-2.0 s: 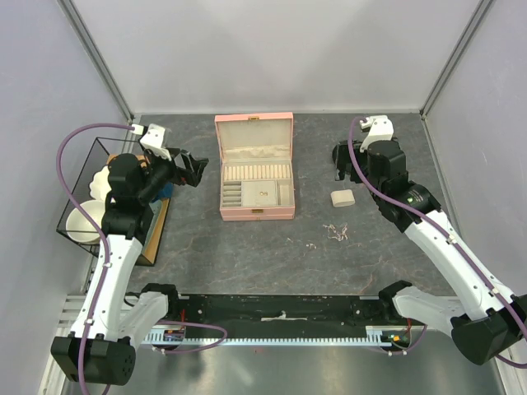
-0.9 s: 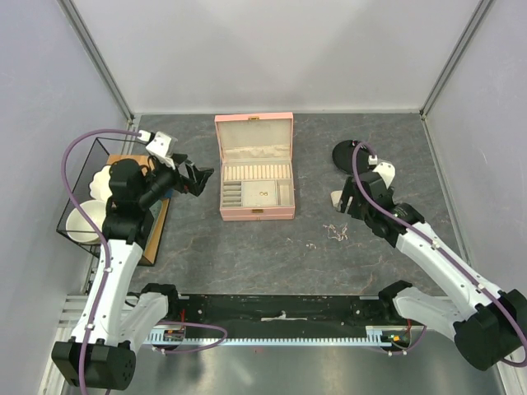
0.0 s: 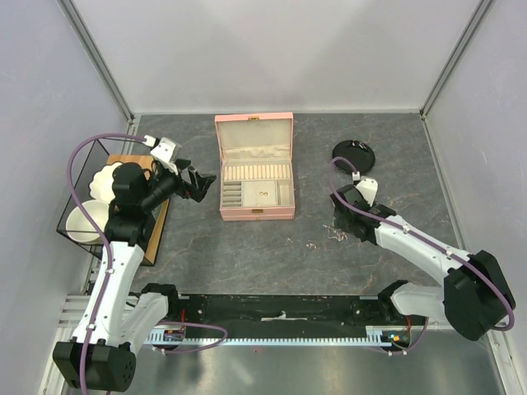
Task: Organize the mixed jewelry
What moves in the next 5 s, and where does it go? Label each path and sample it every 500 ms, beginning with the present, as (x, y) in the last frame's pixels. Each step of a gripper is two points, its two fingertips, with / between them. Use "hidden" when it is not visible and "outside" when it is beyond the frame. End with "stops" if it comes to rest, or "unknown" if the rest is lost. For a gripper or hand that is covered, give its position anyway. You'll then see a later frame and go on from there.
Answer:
robot's left gripper: (191, 161)/(215, 174) (191, 161)/(214, 175) (191, 162)/(215, 176) (191, 162)/(215, 176) (191, 162)/(214, 176) (191, 164)/(214, 178) (196, 165)/(217, 181) stops
robot's right gripper: (339, 222)/(359, 227) (340, 226)/(357, 229) (341, 230)/(355, 232) (339, 229)/(352, 231) (340, 228)/(346, 229) (346, 230)/(346, 230) (349, 225)/(349, 225) (346, 228)/(352, 229) (346, 227)/(352, 228) (347, 226)/(350, 226) (346, 225)/(346, 225)

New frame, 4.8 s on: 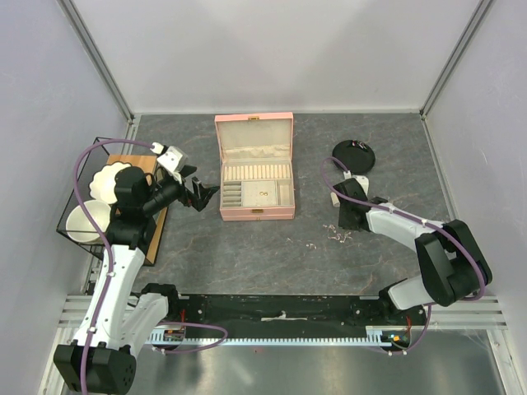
silver chain necklace: (337, 233) (336, 232) (335, 227) (326, 223) (310, 219) (292, 214) (286, 214) (285, 216) (285, 222) stops
robot's left gripper: (197, 168)/(218, 184) (203, 172)/(222, 190) (222, 181)/(236, 201) (242, 185)/(252, 207) (264, 190)/(271, 213) (273, 188)/(279, 214) (278, 192)/(281, 218) (282, 200)/(282, 221) (284, 205)/(284, 222) (285, 208)/(285, 220) (285, 211)/(284, 219)
robot's right gripper: (347, 225)/(347, 225) (343, 224)/(343, 224) (338, 213)/(338, 213) (328, 209)/(328, 209) (311, 205)/(311, 205) (294, 203)/(294, 203) (288, 203)/(288, 203) (286, 205)/(286, 205) stops

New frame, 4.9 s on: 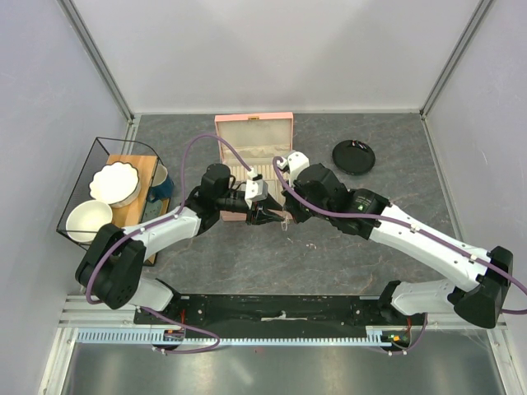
silver chain necklace: (285, 222) (285, 222) (285, 221) (285, 221) (288, 222) (289, 220) (284, 217) (279, 209) (275, 191) (271, 169) hidden
robot's left gripper: (285, 210)/(284, 219) (285, 211)/(284, 218) (286, 212)/(285, 216) (284, 216)/(284, 216) (285, 214)/(285, 214) (284, 203)/(284, 203) (281, 203)/(281, 203) (278, 200)/(278, 200) (276, 182)/(276, 182) (273, 165)/(273, 165) (271, 140)/(271, 140)
robot's right gripper: (285, 207)/(285, 207) (285, 206)/(285, 206) (284, 207)/(284, 207) (286, 207)/(286, 207) (288, 211)/(288, 211) (290, 212)/(290, 212) (286, 210)/(286, 210) (281, 204)/(281, 204) (282, 186)/(282, 186) (282, 162)/(282, 162) (277, 141)/(277, 141)

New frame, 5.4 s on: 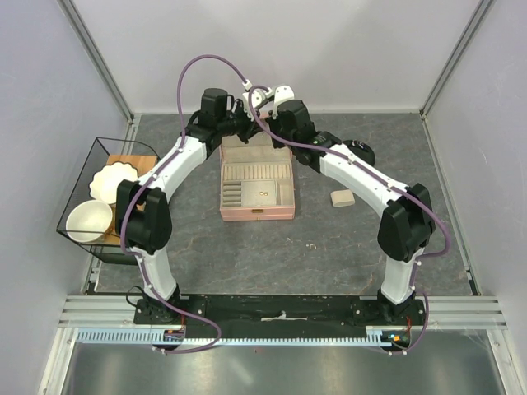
robot's left gripper: (265, 128)/(265, 128) (264, 124)/(264, 124) (263, 125)/(263, 125) (258, 122)/(258, 122) (255, 124)/(255, 124) (255, 123)/(255, 123) (255, 122)/(255, 122) (256, 123)/(256, 123) (255, 123)/(255, 123) (251, 120)/(253, 122) (249, 119)/(252, 121)
robot's right gripper: (274, 132)/(274, 132) (274, 127)/(274, 127) (275, 125)/(275, 125) (274, 123)/(274, 123) stops

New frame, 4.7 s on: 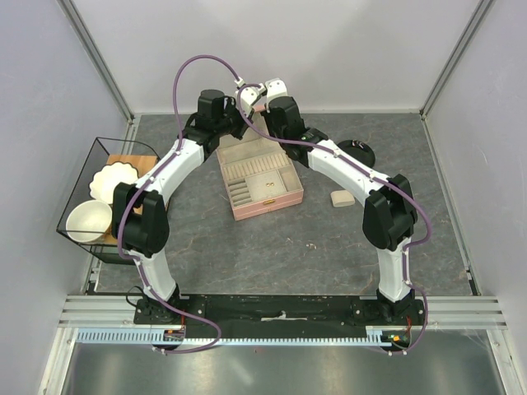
robot's left gripper: (249, 119)/(252, 121) (249, 120)/(252, 122) (245, 131)/(250, 137) (245, 129)/(251, 136) (228, 158)/(236, 166) (226, 168)/(234, 176) (224, 168)/(232, 175) (233, 152)/(240, 160) (241, 146)/(246, 155) (241, 140)/(248, 150) (243, 141)/(247, 148)
robot's right gripper: (275, 120)/(275, 120) (273, 121)/(275, 121) (265, 137)/(274, 133) (270, 140)/(278, 137) (281, 165)/(291, 161) (289, 175)/(299, 171) (297, 178)/(297, 178) (299, 184)/(301, 183) (299, 185)/(304, 183) (298, 185)/(301, 184) (299, 183)/(299, 183)

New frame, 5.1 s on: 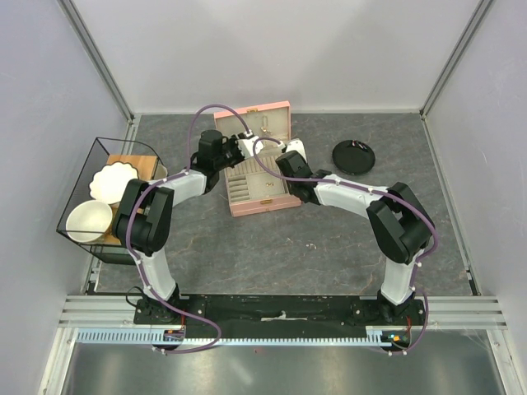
silver chain necklace: (265, 126) (265, 126) (265, 126) (265, 128) (273, 156) (273, 156) (271, 154) (270, 151) (268, 142) (264, 128) (264, 128)
pink jewelry box: (258, 159) (258, 159) (258, 159) (258, 160) (263, 173) (263, 173) (262, 173) (261, 172) (259, 167) (256, 160) (256, 160)
robot's left gripper: (243, 141)/(247, 148) (245, 144)/(245, 144) (246, 150)/(246, 150) (246, 154)/(246, 154) (252, 166)/(252, 166) (252, 167)/(252, 167) (249, 159)/(250, 162) (245, 155)/(248, 161) (244, 147)/(248, 155) (246, 129)/(251, 138) (241, 141)/(245, 152)

